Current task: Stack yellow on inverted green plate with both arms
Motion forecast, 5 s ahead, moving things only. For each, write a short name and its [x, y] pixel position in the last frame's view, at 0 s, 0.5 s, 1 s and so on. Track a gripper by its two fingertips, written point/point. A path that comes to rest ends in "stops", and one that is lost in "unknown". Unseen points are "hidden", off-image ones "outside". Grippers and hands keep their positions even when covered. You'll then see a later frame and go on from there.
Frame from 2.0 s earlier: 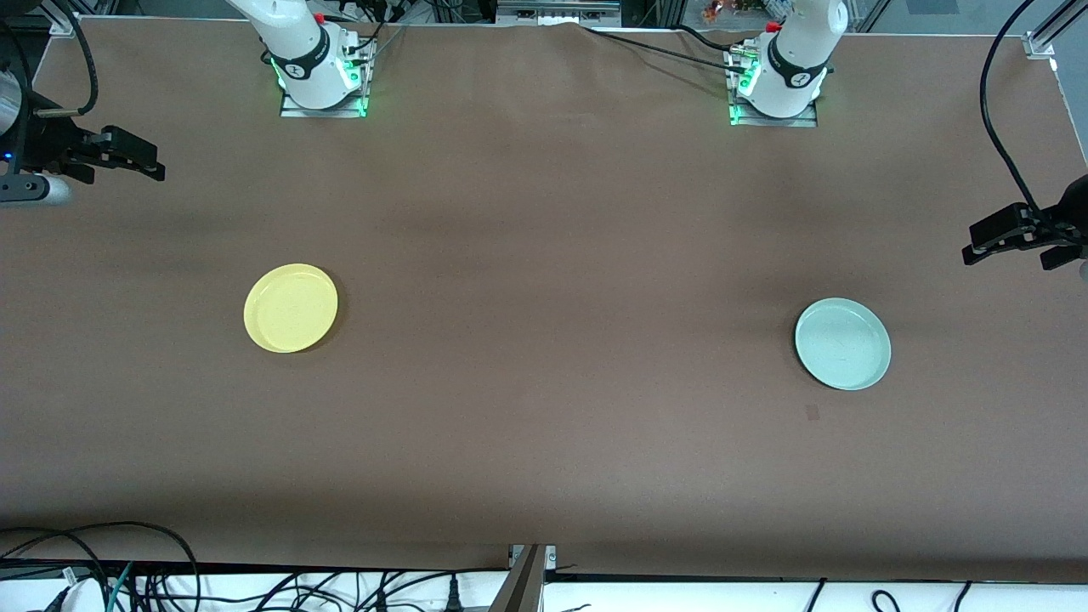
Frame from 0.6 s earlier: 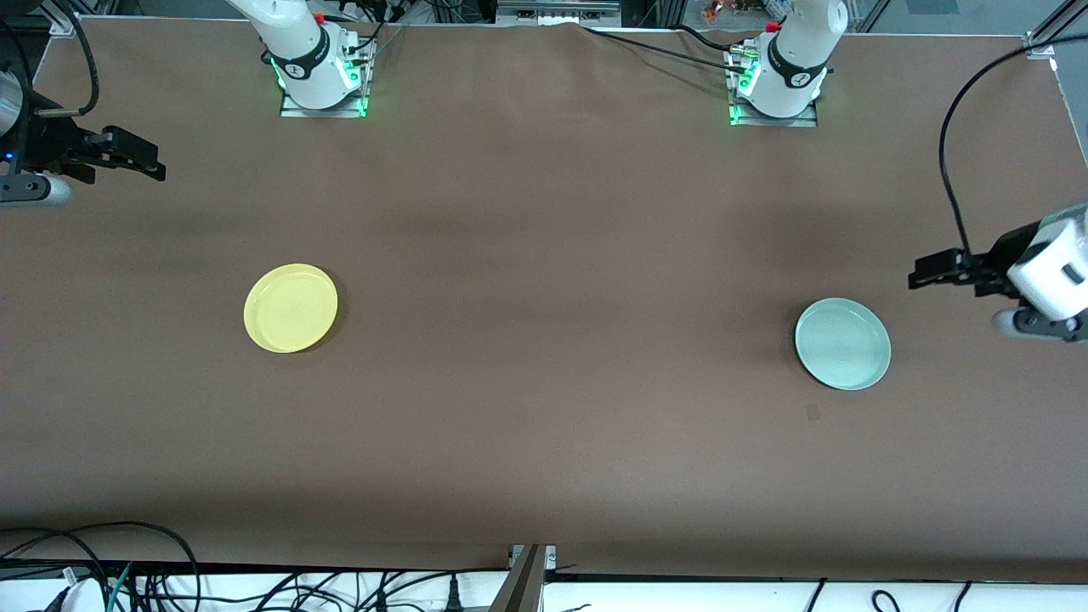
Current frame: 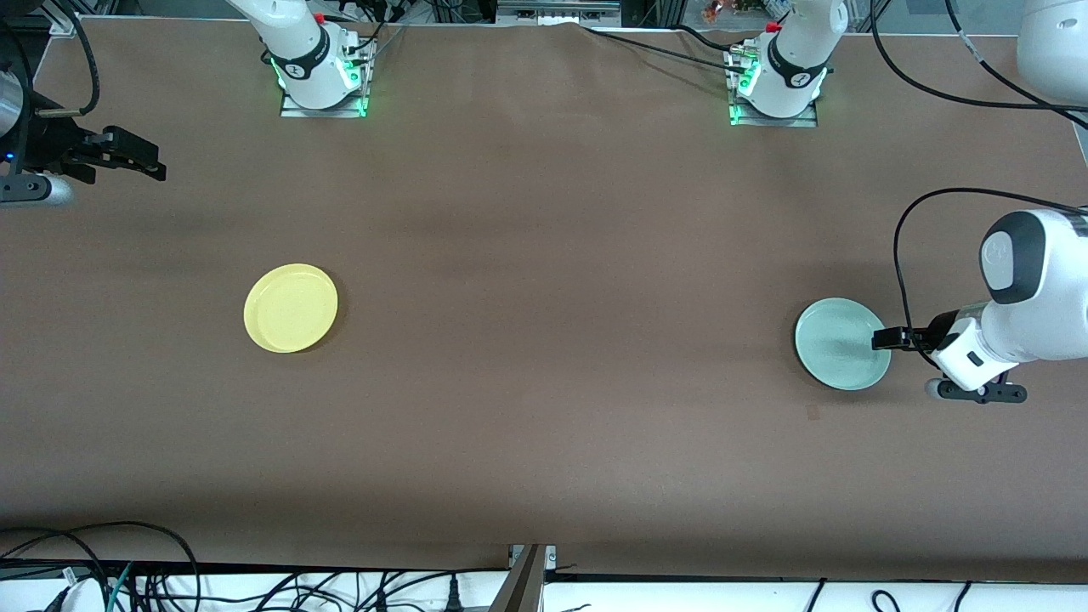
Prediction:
pale green plate: [843, 343] [843, 343] [843, 343] [842, 342] [839, 336] [826, 339] [762, 342] [686, 337] [622, 325] [565, 312] [535, 299]
robot's left gripper: [876, 344]/[926, 347] [875, 326]/[920, 328] [863, 331]/[906, 335] [872, 335]/[891, 337] [879, 338]/[883, 338] [886, 347]/[887, 348] [816, 355]/[818, 355] [726, 343]/[728, 343] [652, 325]/[653, 325] [576, 301]/[577, 301] [540, 279]/[540, 279]
robot's right gripper: [95, 177]/[160, 174] [95, 177]/[160, 174] [95, 177]/[160, 174] [95, 177]/[160, 174] [95, 177]/[160, 174] [95, 177]/[160, 174] [95, 177]/[160, 174] [95, 177]/[159, 174] [94, 177]/[159, 174] [83, 177]/[147, 176] [70, 175]/[134, 176]

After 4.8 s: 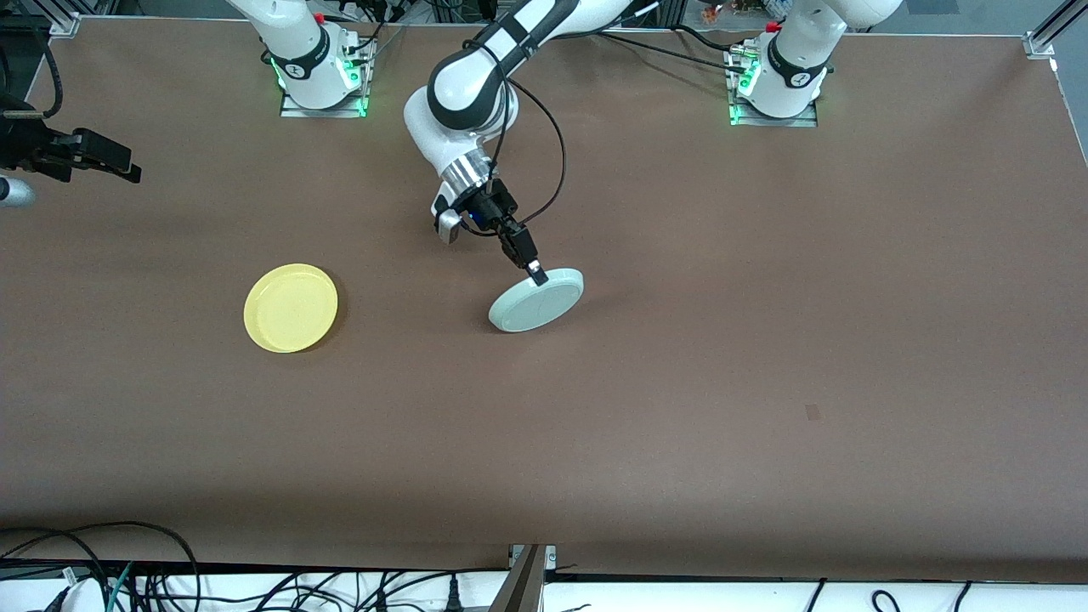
pale green plate: [536, 299] [534, 298] [525, 286] [513, 276] stops
yellow plate: [291, 308] [291, 308] [291, 308] [291, 308] [291, 308] [291, 308] [291, 308] [291, 308] [292, 307] [302, 303] [354, 294]
robot's left gripper: [544, 283]/[545, 283] [542, 281]/[542, 281] [534, 271]/[535, 270] [496, 241]/[503, 236] [452, 229]/[478, 235] [444, 248]/[485, 254] [489, 255]/[541, 260] [610, 245]/[673, 252] [791, 191]/[861, 202] [892, 166]/[963, 175] [904, 197]/[971, 207]
robot's right gripper: [71, 175]/[135, 176] [67, 171]/[131, 173] [68, 169]/[131, 171] [68, 164]/[131, 166] [66, 168]/[127, 171] [68, 208]/[128, 214] [132, 275]/[183, 275] [205, 310]/[242, 309] [234, 316]/[256, 315] [251, 314]/[252, 314] [287, 307]/[288, 307]

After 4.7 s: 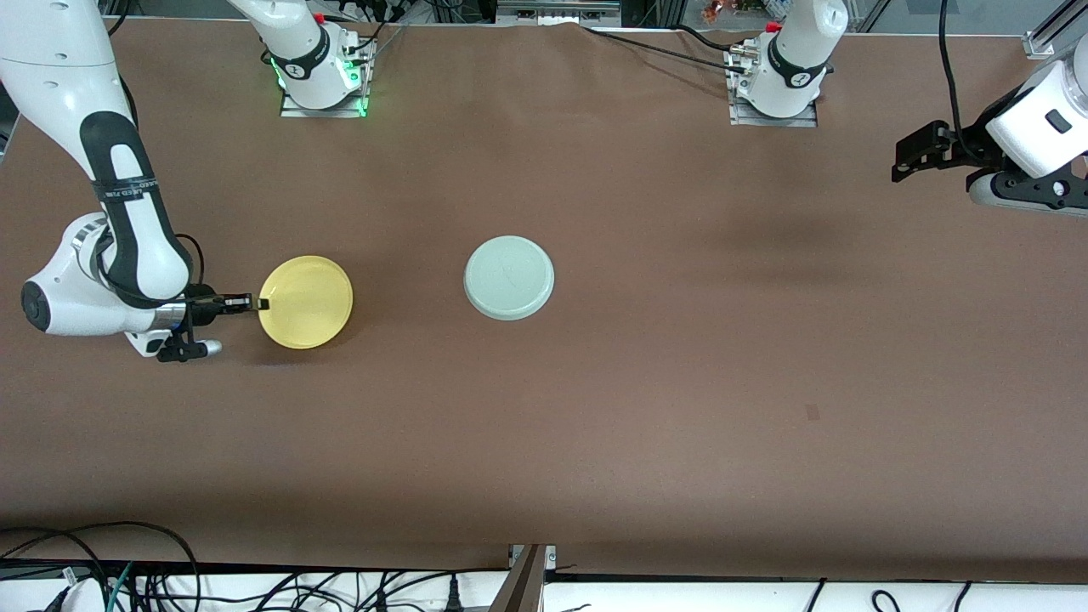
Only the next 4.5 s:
yellow plate: [306, 301] [383, 290] [461, 279] [498, 273] [500, 272] stops
robot's left gripper: [895, 175]/[964, 184] [915, 204]/[982, 214] [952, 215]/[1024, 227] [956, 211]/[1030, 224] [965, 211]/[1038, 223] [964, 211]/[1038, 223] [962, 213]/[1035, 225] stops
robot's right gripper: [265, 305]/[266, 305] [315, 306]/[316, 306] [418, 294]/[419, 294] [454, 279]/[454, 279] [456, 281]/[456, 281] [462, 279]/[466, 277] [422, 292]/[457, 280] [248, 267]/[303, 255] [144, 228]/[211, 220] [59, 203]/[131, 202]

